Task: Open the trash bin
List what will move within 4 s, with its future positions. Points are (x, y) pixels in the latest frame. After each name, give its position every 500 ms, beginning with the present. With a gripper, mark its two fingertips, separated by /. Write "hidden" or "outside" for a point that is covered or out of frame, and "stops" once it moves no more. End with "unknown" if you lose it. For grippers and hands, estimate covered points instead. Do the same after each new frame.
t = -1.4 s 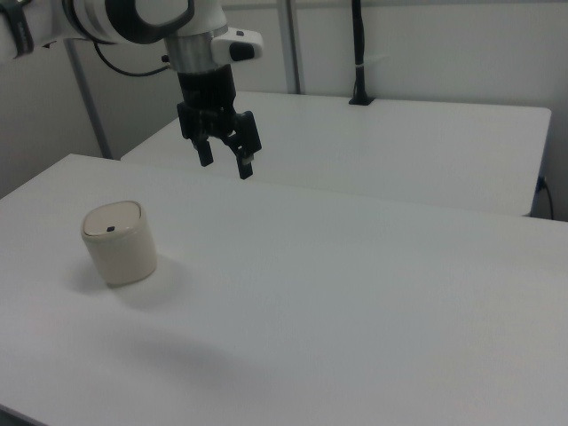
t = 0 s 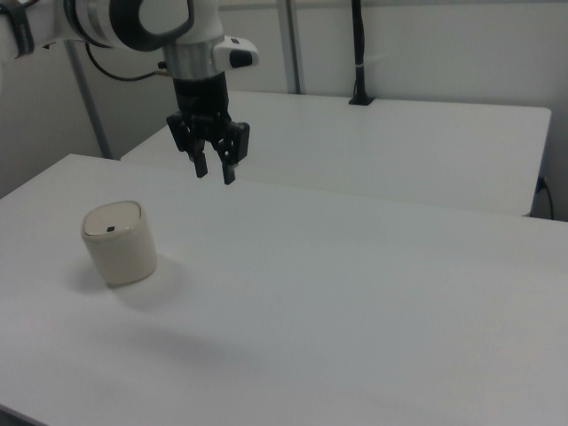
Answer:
gripper: (230, 182)/(204, 176) (185, 164)/(185, 164) (135, 168)/(134, 168) (110, 194)/(110, 194) (115, 211)/(115, 211) (117, 225)/(116, 225) (116, 226)/(115, 226) (113, 226)/(113, 226) (137, 195)/(135, 195)

